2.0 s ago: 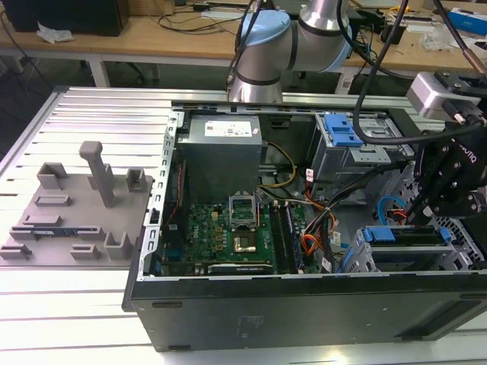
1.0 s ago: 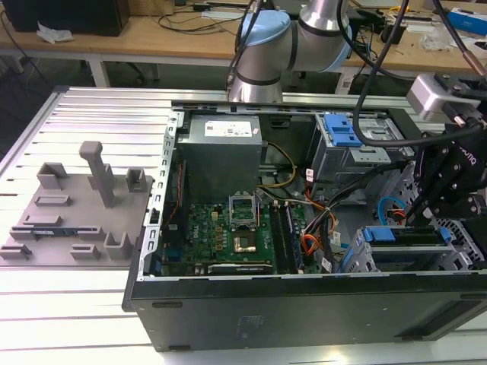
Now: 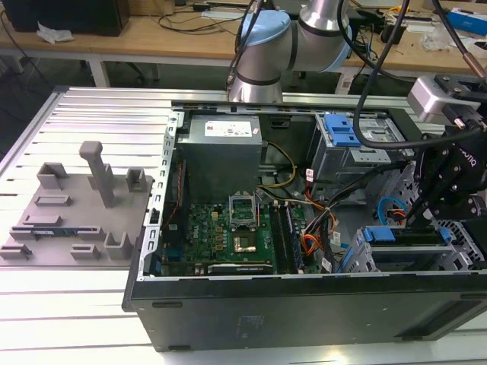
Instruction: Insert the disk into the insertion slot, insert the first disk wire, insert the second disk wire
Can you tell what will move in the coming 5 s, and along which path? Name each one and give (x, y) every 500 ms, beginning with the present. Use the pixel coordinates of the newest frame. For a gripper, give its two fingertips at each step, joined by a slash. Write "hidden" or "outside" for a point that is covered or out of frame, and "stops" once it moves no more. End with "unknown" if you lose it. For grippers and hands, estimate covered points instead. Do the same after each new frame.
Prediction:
gripper: (415, 219)/(417, 223) (415, 220)/(417, 224) (416, 221)/(417, 225) (415, 222)/(417, 226) (415, 223)/(417, 227) (414, 224)/(416, 228) (413, 226)/(415, 230) (409, 230)/(411, 235) (409, 216)/(417, 233) (419, 204)/(425, 215) (430, 196)/(430, 196)

